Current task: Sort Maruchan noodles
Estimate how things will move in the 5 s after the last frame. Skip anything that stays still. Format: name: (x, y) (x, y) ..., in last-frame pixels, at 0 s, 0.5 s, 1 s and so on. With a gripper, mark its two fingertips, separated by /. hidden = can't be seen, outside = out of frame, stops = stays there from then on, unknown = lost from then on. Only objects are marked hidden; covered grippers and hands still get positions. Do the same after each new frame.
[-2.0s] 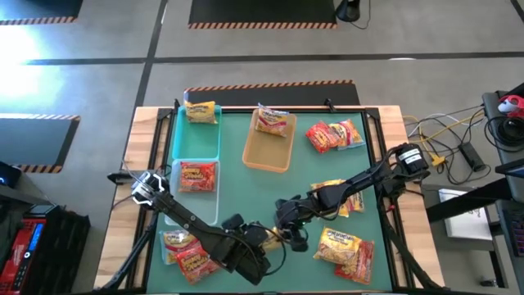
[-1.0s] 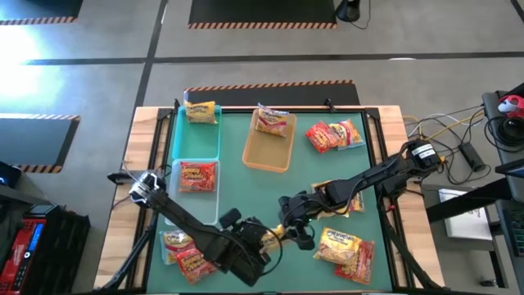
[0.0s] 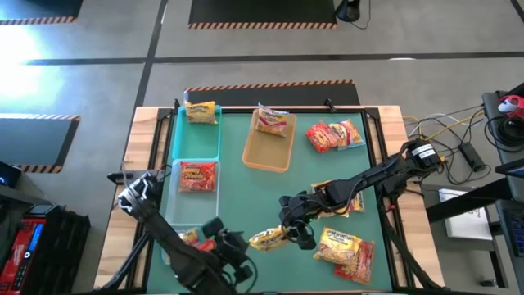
yellow noodle packet: (269, 238) (269, 238) (268, 236) (264, 234) (260, 232) (259, 232) (262, 225) (252, 188) (233, 148) (202, 126) (201, 128)
robot's left gripper: (243, 233)/(248, 241) (240, 229)/(245, 240) (258, 226)/(260, 237) (260, 223)/(263, 234) (261, 225)/(263, 234) (261, 228)/(263, 234) (262, 224)/(263, 229) (261, 195)/(263, 200) (229, 145)/(231, 148) (199, 125)/(202, 128) (202, 128)/(204, 132)
robot's right gripper: (282, 238)/(280, 233) (281, 238)/(280, 232) (279, 236)/(278, 231) (273, 235)/(271, 229) (271, 231)/(269, 225) (271, 232)/(270, 226) (284, 232)/(280, 220) (311, 220)/(307, 209) (310, 206)/(306, 195) (303, 185)/(303, 175) (300, 169)/(302, 160)

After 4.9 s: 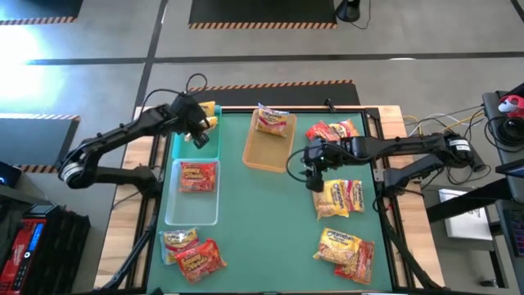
red noodle packet: (200, 261) (200, 261) (200, 261) (200, 261) (200, 261) (200, 261) (200, 261) (200, 261) (201, 261) (210, 261) (218, 261)
robot's left gripper: (202, 126)/(204, 129) (205, 127)/(208, 130) (194, 113)/(200, 118) (190, 107)/(197, 112) (214, 123)/(220, 126) (234, 174)/(239, 178) (229, 214)/(235, 218) (191, 246)/(199, 251) (174, 259)/(182, 263) (195, 256)/(201, 260) (211, 252)/(216, 256)

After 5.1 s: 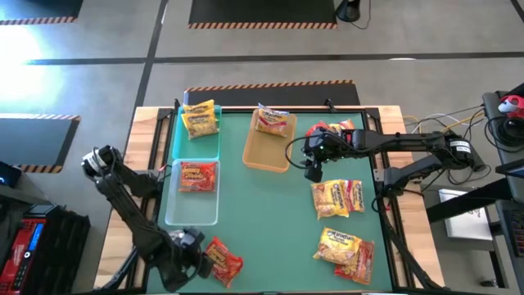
red noodle packet: (219, 261) (220, 261) (226, 259) (237, 249) (242, 244) (242, 243) (248, 231) (254, 226) stops
robot's left gripper: (207, 258)/(213, 262) (204, 274)/(210, 277) (215, 267)/(221, 269) (228, 253)/(232, 256) (236, 256)/(239, 258) (238, 253)/(241, 256) (243, 241)/(247, 243) (248, 235)/(252, 237) stops
robot's right gripper: (301, 162)/(303, 152) (295, 158)/(299, 150) (291, 158)/(295, 152) (287, 178)/(291, 173) (277, 196)/(281, 190) (271, 210)/(274, 204) (268, 216)/(270, 210) (265, 214)/(267, 208) (265, 217)/(267, 209) (262, 225)/(265, 217) (263, 225)/(264, 219)

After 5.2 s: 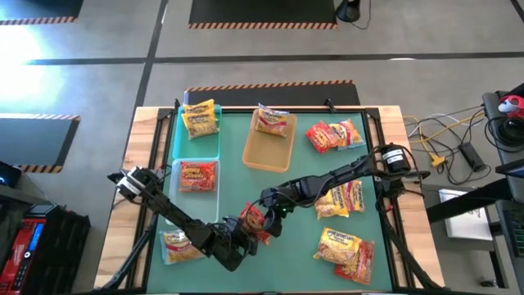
red noodle packet: (254, 225) (259, 229) (264, 233) (265, 234) (262, 231) (260, 227) (261, 225) (263, 219) stops
robot's left gripper: (253, 234)/(255, 235) (253, 238)/(257, 241) (245, 234)/(252, 240) (249, 225)/(254, 234) (253, 222)/(257, 231) (253, 222)/(257, 231) (248, 217)/(253, 226) (250, 208)/(255, 217) (252, 204)/(256, 213) (256, 203)/(258, 213) (258, 207)/(259, 215)
robot's right gripper: (263, 225)/(264, 220) (266, 226)/(266, 226) (272, 229)/(272, 229) (273, 228)/(273, 228) (274, 235)/(274, 234) (275, 234)/(275, 234) (277, 233)/(277, 233) (277, 227)/(277, 227) stops

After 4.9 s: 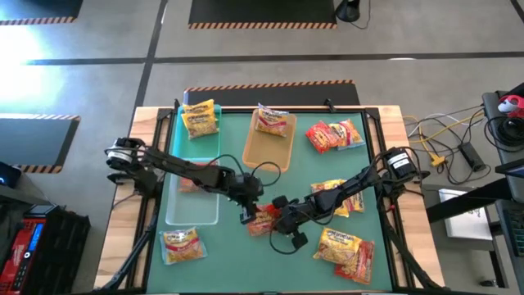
red noodle packet: (264, 220) (265, 221) (265, 223) (264, 224) (253, 220) (222, 200) (201, 184) (194, 183) (192, 184) (190, 186) (187, 196)
robot's left gripper: (258, 202)/(259, 211) (260, 217)/(261, 225) (259, 221)/(259, 225) (258, 223)/(258, 226) (250, 220)/(249, 223) (216, 198)/(216, 202) (190, 182)/(191, 186) (184, 186)/(185, 190) (183, 173)/(185, 181) (185, 168)/(189, 175) (205, 160)/(210, 167)
robot's right gripper: (277, 227)/(277, 227) (277, 227)/(277, 227) (277, 227)/(277, 227) (290, 220)/(290, 220) (299, 218)/(299, 218) (298, 217)/(298, 217) (295, 215)/(295, 215) (295, 215)/(295, 215) (294, 211)/(294, 211) (294, 210)/(294, 210) (309, 195)/(309, 195)

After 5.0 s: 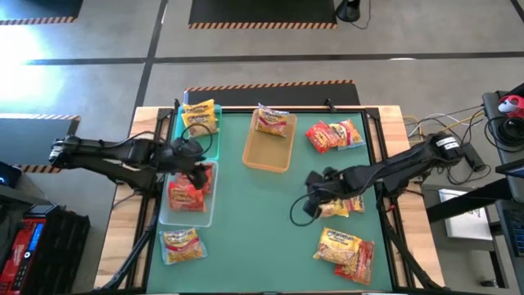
yellow noodle packet: (330, 199) (330, 199) (330, 200) (316, 204) (292, 213) (292, 212) (293, 213) (293, 212) (286, 206) stops
robot's left gripper: (205, 160)/(210, 167) (231, 164)/(236, 169) (253, 175)/(257, 180) (256, 180)/(260, 185) (256, 185)/(259, 191) (261, 199)/(266, 203) (270, 207)/(274, 212) (270, 208)/(274, 213) (270, 210)/(274, 215) (269, 215)/(273, 220) (267, 214)/(271, 219)
robot's right gripper: (309, 195)/(309, 195) (322, 193)/(322, 193) (334, 198)/(334, 198) (321, 203)/(321, 203) (297, 209)/(297, 209) (301, 209)/(301, 209) (305, 223)/(305, 223) (304, 225)/(304, 225) (300, 204)/(300, 204) (294, 210)/(294, 210) (295, 217)/(295, 217)

